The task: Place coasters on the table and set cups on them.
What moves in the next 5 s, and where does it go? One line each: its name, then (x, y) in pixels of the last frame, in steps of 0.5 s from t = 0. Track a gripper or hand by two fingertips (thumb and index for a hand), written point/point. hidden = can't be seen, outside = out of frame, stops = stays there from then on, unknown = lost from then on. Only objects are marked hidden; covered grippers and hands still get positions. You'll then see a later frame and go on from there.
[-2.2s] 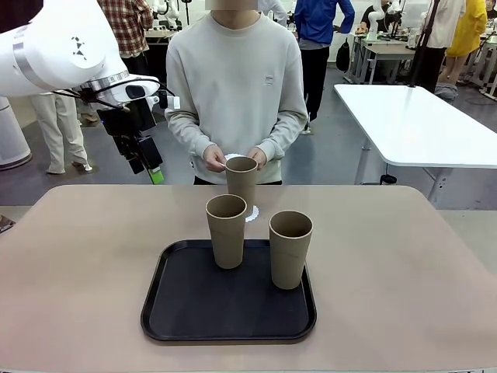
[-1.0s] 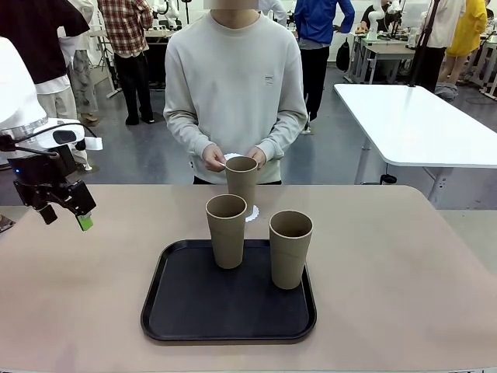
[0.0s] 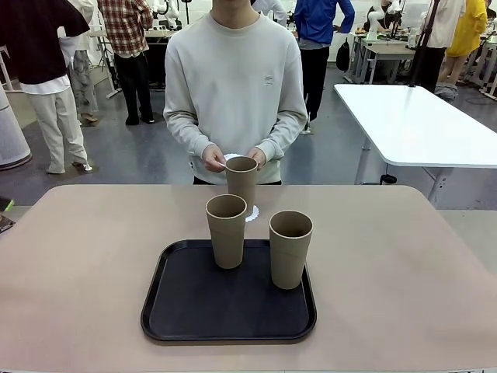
white paper coaster: (235, 160) (235, 160) (236, 160) (238, 159) (289, 173) (333, 187) (349, 199) (366, 210) (376, 217) stops
white paper coaster: (234, 159) (234, 159) (233, 159) (231, 156) (233, 148) (233, 142) (228, 144) (224, 145) (216, 146) (209, 148) (215, 148)
hand on the left: (225, 162)/(225, 166) (225, 162)/(225, 166) (225, 160)/(225, 165) (224, 159)/(224, 163) (223, 150)/(228, 155) (222, 143)/(230, 148) (218, 144)/(225, 149) (213, 145)/(221, 151) (206, 146)/(214, 152) (201, 147)/(207, 153) (208, 148)/(213, 154)
hand on the right: (248, 159)/(247, 165) (248, 159)/(247, 165) (248, 158)/(248, 164) (251, 156)/(251, 162) (297, 170)/(301, 175) (327, 178)/(333, 183) (291, 164)/(292, 171) (256, 150)/(251, 159) (227, 143)/(220, 152) (217, 145)/(211, 153) (223, 146)/(218, 153)
robot's left gripper: outside/(8, 211) outside/(16, 214) (4, 177)/(13, 208) stops
robot's right gripper: outside outside outside outside outside outside outside outside outside outside (491, 196)/(479, 166)

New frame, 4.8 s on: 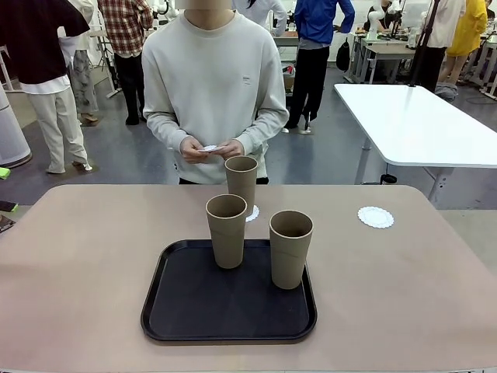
white paper coaster: (210, 148) (222, 148) (230, 148) stops
hand on the left: (203, 148)/(209, 154) (215, 148)/(219, 153) (222, 148)/(226, 153) stops
hand on the right: (218, 145)/(213, 153) (230, 146)/(225, 153) (238, 146)/(233, 153) stops
robot's right gripper: outside (462, 181)/(452, 174) (411, 193)/(404, 205) (409, 194)/(403, 207) (384, 168)/(381, 175) (363, 186)/(367, 206) (366, 195)/(372, 216) (362, 187)/(374, 212) (355, 203)/(368, 229) (341, 221)/(351, 245) (331, 228)/(343, 252)

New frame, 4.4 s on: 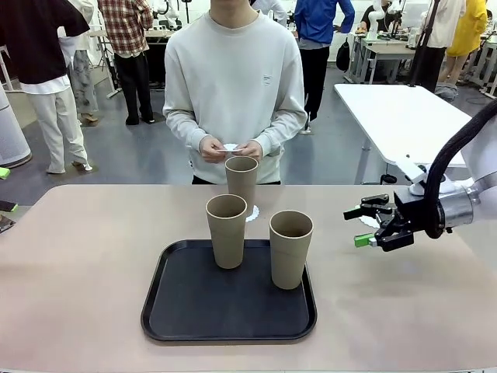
robot's right gripper: (343, 219)/(353, 243) (333, 227)/(344, 251) (331, 228)/(343, 252) (330, 230)/(342, 254) (318, 228)/(328, 251) (307, 230)/(318, 253) (299, 232)/(313, 257) (294, 238)/(308, 264) (289, 242)/(303, 267) (279, 255)/(286, 267) (278, 251)/(289, 270)

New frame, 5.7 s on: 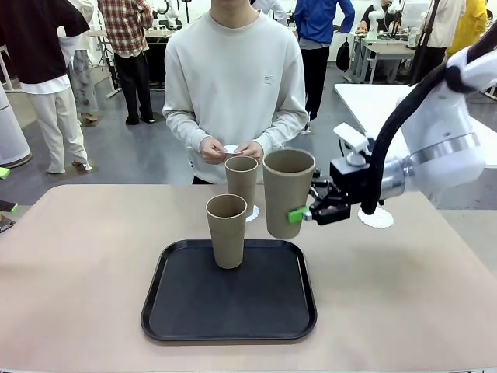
brown cup: (287, 192) (282, 180) (357, 149) (422, 133) (424, 135) (409, 147) (398, 154) (398, 167) (398, 171) (394, 173) (388, 176)
robot's right gripper: (274, 191)/(286, 213) (272, 183)/(282, 205) (356, 148)/(359, 165) (415, 138)/(413, 151) (416, 140)/(415, 152) (398, 152)/(397, 165) (391, 157)/(392, 169) (389, 172)/(395, 180) (390, 175)/(396, 183) (385, 176)/(391, 185) (379, 179)/(384, 190)

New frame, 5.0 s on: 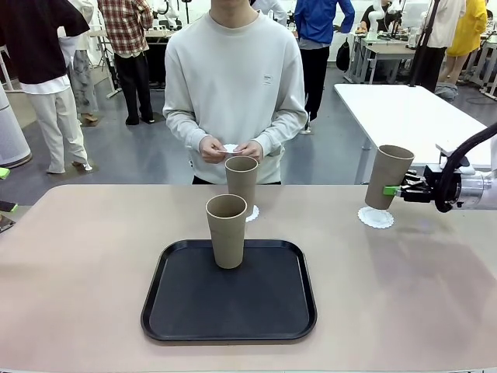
brown cup: (388, 176) (387, 182) (386, 188) stops
robot's right gripper: (379, 179)/(384, 190) (378, 187)/(384, 200) (378, 190)/(383, 203) (375, 192)/(381, 205) (376, 191)/(383, 206) (378, 190)/(385, 204) (382, 190)/(389, 203) (388, 191)/(396, 204) (397, 191)/(406, 205) (420, 174)/(427, 185) (443, 137)/(437, 144)

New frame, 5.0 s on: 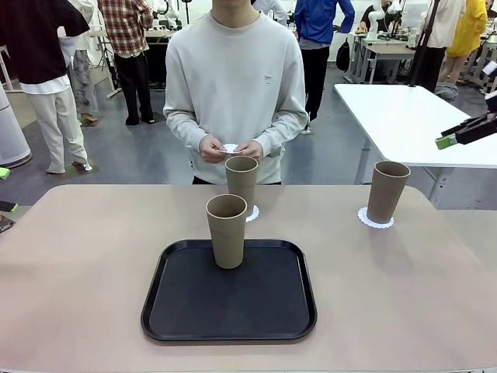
white paper coaster: (230, 148) (230, 148) (230, 148) (231, 148) (231, 147) (231, 147) (231, 147) (230, 147) (229, 149) (225, 152) (220, 152)
hand on the left: (224, 148)/(227, 155) (224, 148)/(227, 154) (224, 148)/(227, 154) (224, 148)/(227, 154) (224, 147)/(227, 154) (224, 147)/(227, 153) (224, 147)/(227, 153) (224, 147)/(226, 154) (223, 149)/(225, 155) (216, 153)/(219, 158) (210, 152)/(214, 158)
robot's right gripper: (443, 137)/(437, 144) (436, 143)/(423, 150) (443, 152)/(428, 162) (445, 151)/(430, 160) (444, 150)/(429, 160) (482, 161)/(463, 165) outside outside outside stops

